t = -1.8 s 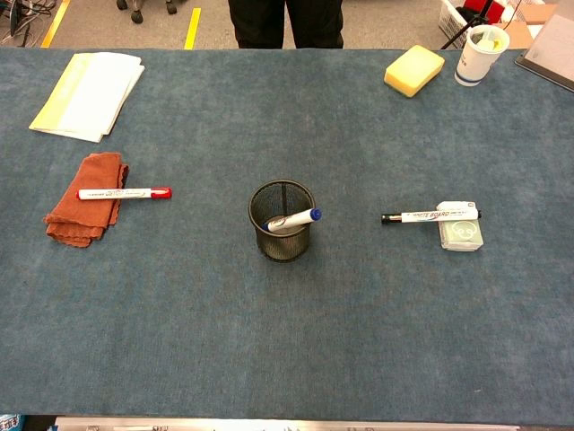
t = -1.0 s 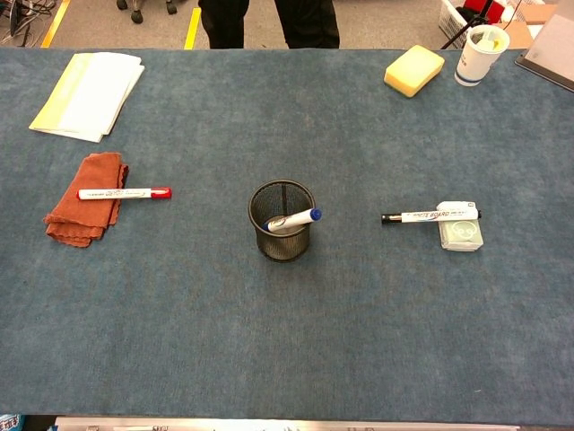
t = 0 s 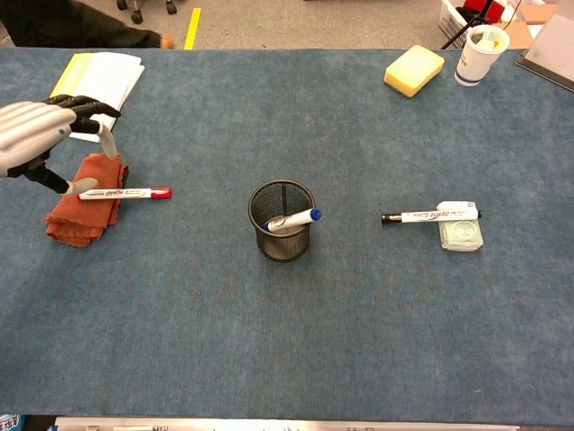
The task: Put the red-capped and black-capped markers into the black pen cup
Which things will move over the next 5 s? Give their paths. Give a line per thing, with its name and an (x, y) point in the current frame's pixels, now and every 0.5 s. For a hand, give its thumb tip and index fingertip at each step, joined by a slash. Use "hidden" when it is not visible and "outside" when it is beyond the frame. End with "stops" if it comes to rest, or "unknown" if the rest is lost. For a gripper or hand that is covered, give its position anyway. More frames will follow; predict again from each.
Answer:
red-capped marker: (124, 193) (124, 193) (124, 193) (124, 193) (125, 193) (126, 191) (132, 182) (169, 175) (231, 166) (285, 155) (304, 154)
left robot hand: (97, 182)/(113, 157) (114, 196)/(126, 176) (126, 202)/(136, 184) (135, 202)/(143, 187) (139, 202)/(144, 188) (140, 201)/(143, 187) (145, 189)/(147, 175) (179, 177)/(182, 161) (241, 167)/(243, 148) (296, 154)/(295, 136) (315, 151)/(313, 135)

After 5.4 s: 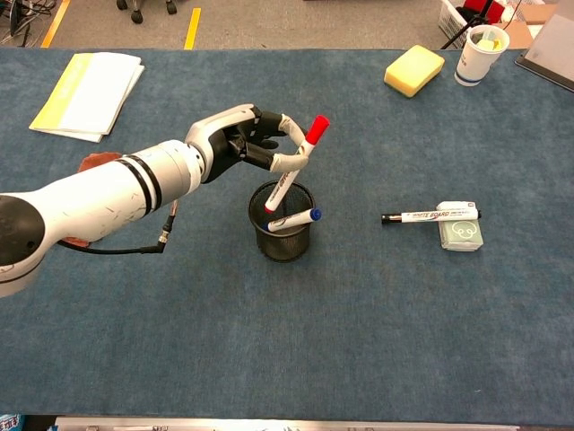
red-capped marker: (296, 165) (293, 198) stops
black-capped marker: (431, 216) (431, 216) (431, 216) (431, 216) (431, 216) (431, 216) (431, 216) (431, 216) (430, 217) (430, 214) (406, 185)
left robot hand: (308, 161)/(304, 145) (268, 166)/(284, 116) (182, 158)/(206, 103) (89, 140)/(108, 84) (31, 146)/(46, 89) (14, 157)/(30, 100) (8, 164)/(24, 108) (5, 166)/(21, 110) stops
right robot hand: outside outside outside (490, 183)/(476, 162) (464, 207)/(452, 190) (442, 215)/(430, 200) (421, 219)/(411, 206) (411, 223)/(402, 211) (408, 226)/(400, 213) (406, 223)/(399, 213) (385, 192)/(378, 181)

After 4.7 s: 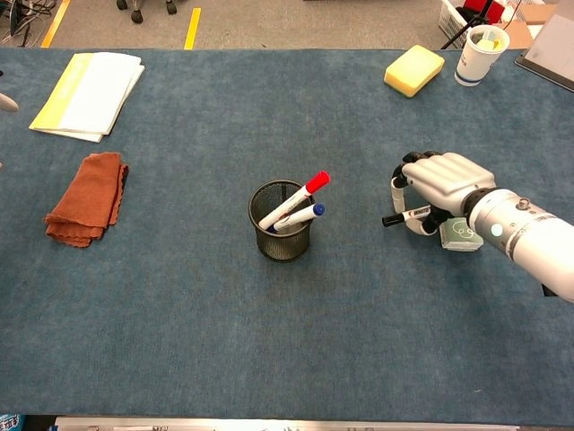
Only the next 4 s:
black-capped marker: (430, 211) (385, 162) (300, 138) (255, 165) (249, 184) (263, 212) (268, 214) stops
left robot hand: (2, 165)/(18, 110) (3, 160)/(20, 103) (0, 158)/(16, 98) (0, 159)/(11, 99) (0, 162)/(9, 104) (0, 163)/(11, 105) outside outside outside
right robot hand: (406, 221)/(400, 212) (367, 167)/(359, 154) (287, 138)/(279, 119) (243, 163)/(235, 144) (237, 181)/(229, 164) (249, 185)/(229, 162) (336, 138)/(316, 115) (472, 114)/(455, 91) (568, 121)/(553, 96)

